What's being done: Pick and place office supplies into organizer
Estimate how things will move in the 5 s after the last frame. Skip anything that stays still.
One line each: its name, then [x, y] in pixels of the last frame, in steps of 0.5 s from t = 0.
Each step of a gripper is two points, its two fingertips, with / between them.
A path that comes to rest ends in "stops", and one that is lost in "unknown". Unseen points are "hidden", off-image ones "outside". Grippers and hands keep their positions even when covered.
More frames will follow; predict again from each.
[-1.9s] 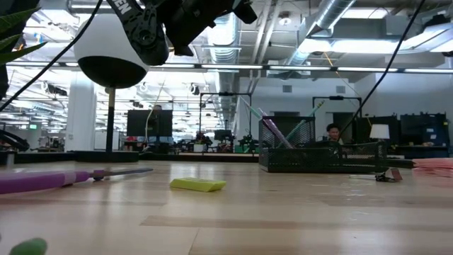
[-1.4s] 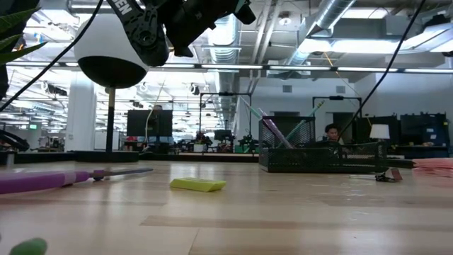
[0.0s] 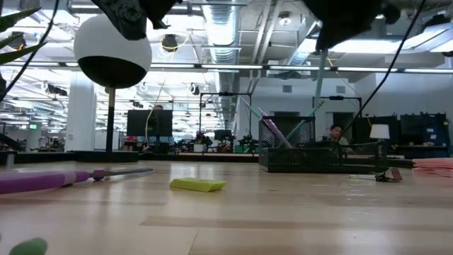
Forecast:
teal pen: [321, 75] [301, 93] [294, 112] [296, 129] [290, 135] stops
robot's left gripper: outside outside outside outside outside outside outside outside outside [247, 46]/[241, 43] [188, 111]/[180, 109]
robot's right gripper: [316, 50]/[319, 50] [292, 67]/[295, 66] [286, 93]/[289, 92] [282, 99]/[291, 97] outside outside outside outside outside outside outside

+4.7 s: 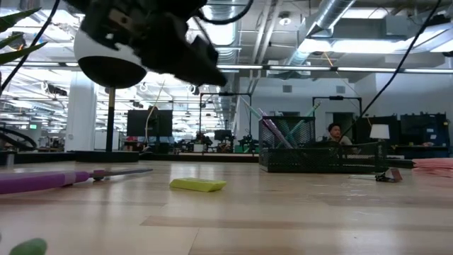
yellow eraser: [197, 184] [197, 184] [197, 184] [197, 184] [198, 184] [220, 170] [282, 120] [276, 135] [288, 156] stops
robot's left gripper: [223, 82]/[217, 80] [183, 126]/[169, 124] [207, 170]/[180, 176] [216, 209]/[191, 212] [204, 215]/[190, 220] [255, 150]/[255, 150] [299, 116]/[301, 116] [285, 127]/[288, 129] [285, 126]/[291, 129] [291, 101]/[293, 98] [284, 115]/[285, 115]
robot's right gripper: outside outside outside outside outside outside outside outside outside outside [372, 109]/[379, 114]

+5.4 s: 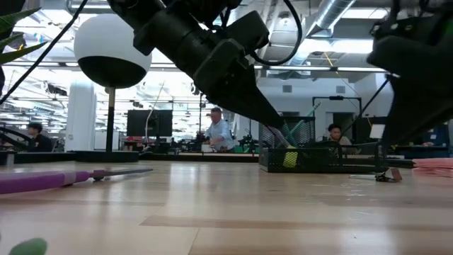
robot's left gripper: [276, 124]/[277, 124] [276, 124]/[278, 124] [275, 125]/[277, 125] [216, 150]/[214, 153] [113, 127]/[101, 128] [47, 120]/[19, 120] [41, 162]/[11, 167] [51, 182]/[48, 183] [66, 167]/[66, 167] [50, 133]/[29, 131] [63, 147]/[32, 148]
robot's right gripper: [387, 142]/[398, 141] [379, 163]/[391, 159] [377, 164]/[394, 159] [366, 155]/[384, 150] [331, 114]/[346, 110] [335, 116]/[349, 112] [334, 116]/[349, 113] [335, 116]/[349, 113] [336, 118]/[351, 114] [341, 120]/[354, 115] [348, 119]/[360, 115]

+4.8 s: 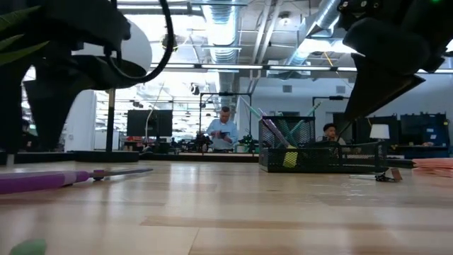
purple-handled scissors: [60, 178] [60, 179] [65, 178] [73, 177] [71, 119] [130, 66] [228, 30] [231, 55] [251, 57] [245, 44] [245, 33]
spiky green plant: [10, 39] [8, 43] [15, 51] [23, 59] [24, 54] stops
robot's left gripper: [52, 147]/[19, 149] [49, 168]/[18, 174] [41, 180]/[11, 188] [66, 175]/[56, 178] [74, 125]/[74, 125] [114, 71]/[114, 71] [212, 42]/[212, 42] [216, 62]/[216, 62] [232, 67]/[232, 67] [228, 82]/[228, 82] [223, 36]/[223, 36]
robot's right gripper: [347, 119]/[360, 115] [348, 119]/[361, 115] [348, 119]/[361, 115] [340, 121]/[354, 116] [340, 121]/[354, 116] [344, 121]/[357, 115] [382, 100]/[396, 95] [392, 91]/[409, 90] [390, 93]/[407, 92] [399, 96]/[408, 91] [302, 45]/[311, 35]

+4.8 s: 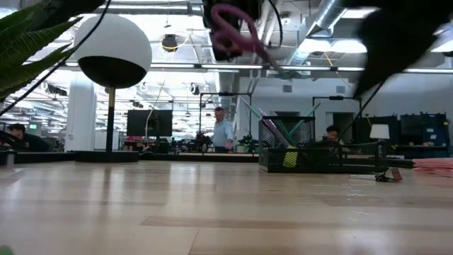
purple-handled scissors: [242, 36] [249, 27] [255, 19] [258, 18] [262, 27] [280, 29] [316, 18] [288, 31] [273, 57] [274, 96] [275, 113]
robot's left gripper: [225, 46]/[225, 46] [228, 29]/[228, 29] [232, 27]/[232, 27] [231, 24]/[231, 24] [231, 25]/[230, 24] [252, 41]/[248, 33] outside outside outside outside outside
robot's right gripper: [356, 100]/[365, 91] [288, 13]/[297, 3] [259, 20]/[266, 10] [245, 27]/[251, 19] [246, 25]/[248, 23] [264, 39]/[265, 37] [299, 6]/[302, 5] [280, 25]/[283, 25] [269, 66]/[272, 66] [266, 96]/[270, 95] [261, 105]/[267, 103]

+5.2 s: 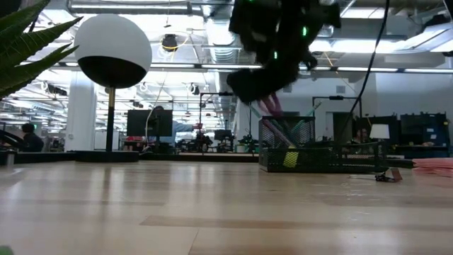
robot's left gripper: outside outside outside outside outside [143, 61]/[132, 56] [162, 85]/[152, 82] [162, 85]/[152, 83] [159, 89]/[150, 87] [153, 100]/[145, 98] [156, 102]/[149, 100]
robot's right gripper: [259, 100]/[264, 97] [246, 41]/[251, 40] outside outside outside outside outside outside outside outside [346, 29]/[356, 40]

